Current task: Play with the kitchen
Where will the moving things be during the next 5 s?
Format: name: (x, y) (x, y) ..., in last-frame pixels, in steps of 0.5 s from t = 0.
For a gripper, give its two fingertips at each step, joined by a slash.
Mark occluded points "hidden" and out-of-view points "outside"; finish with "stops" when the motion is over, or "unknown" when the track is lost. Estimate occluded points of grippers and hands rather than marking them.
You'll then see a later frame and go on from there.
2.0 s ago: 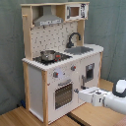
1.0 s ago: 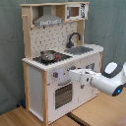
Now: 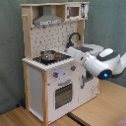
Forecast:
gripper: (71, 49)/(80, 53) (72, 44)/(80, 50) (73, 39)/(80, 47) (72, 34)/(79, 43) (70, 33)/(76, 43) (68, 33)/(73, 43) (64, 34)/(69, 44) (60, 36)/(65, 45) (57, 36)/(63, 46) (54, 37)/(60, 46) (53, 37)/(59, 47)

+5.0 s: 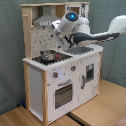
small steel pot: (48, 55) (48, 55) (48, 55) (48, 55) (48, 55) (48, 55) (48, 55) (48, 55) (48, 55) (50, 54) (53, 51)
gripper: (53, 37)/(59, 47) (53, 38)/(59, 46) (54, 39)/(61, 47) (55, 42)/(62, 49) (53, 47)/(61, 53) (51, 51)/(59, 56) (50, 52)/(59, 56) (51, 53)/(60, 56) (51, 57)/(61, 59) (56, 56)/(56, 56) (59, 52)/(59, 52)

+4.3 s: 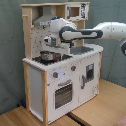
small steel pot: (48, 55) (52, 52) (56, 48) (61, 45) (68, 43) (71, 45) (73, 46) (77, 47) (79, 47) (82, 46) (81, 47)
gripper: (56, 58)/(56, 58) (58, 53)/(58, 53) (62, 48)/(62, 48) (68, 45)/(68, 45) (74, 43)/(74, 43) (77, 44)/(77, 44) (79, 46)/(79, 46) (82, 47)/(82, 47) (85, 47)/(85, 47) (87, 46)/(87, 46) (87, 45)/(87, 45)

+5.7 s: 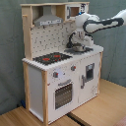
small steel pot: (79, 48) (78, 50) (78, 52) stops
gripper: (84, 48)/(84, 48) (83, 50)/(83, 50) (80, 50)/(87, 53) (78, 48)/(84, 51) (73, 42)/(80, 46) (72, 40)/(79, 44) (72, 38)/(79, 43) (72, 37)/(80, 43) (71, 36)/(80, 42) (70, 35)/(79, 40) (70, 31)/(80, 37)

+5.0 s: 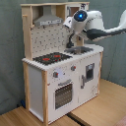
gripper: (70, 31)/(80, 37) (70, 27)/(80, 32) (69, 23)/(79, 28) (66, 23)/(77, 26) (64, 26)/(74, 28) (61, 26)/(72, 27) (61, 22)/(71, 23) (64, 15)/(74, 15) (68, 10)/(78, 10) (72, 8)/(81, 8) (76, 8)/(85, 8)

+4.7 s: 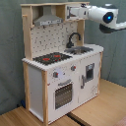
gripper: (74, 8)/(82, 8) (78, 9)/(86, 9) (80, 10)/(88, 10) (78, 13)/(86, 13) (74, 15)/(82, 14) (71, 14)/(79, 13) (68, 16)/(75, 15) (66, 16)/(73, 15) (64, 15)/(71, 15) (63, 15)/(70, 15) (66, 15)/(66, 15)

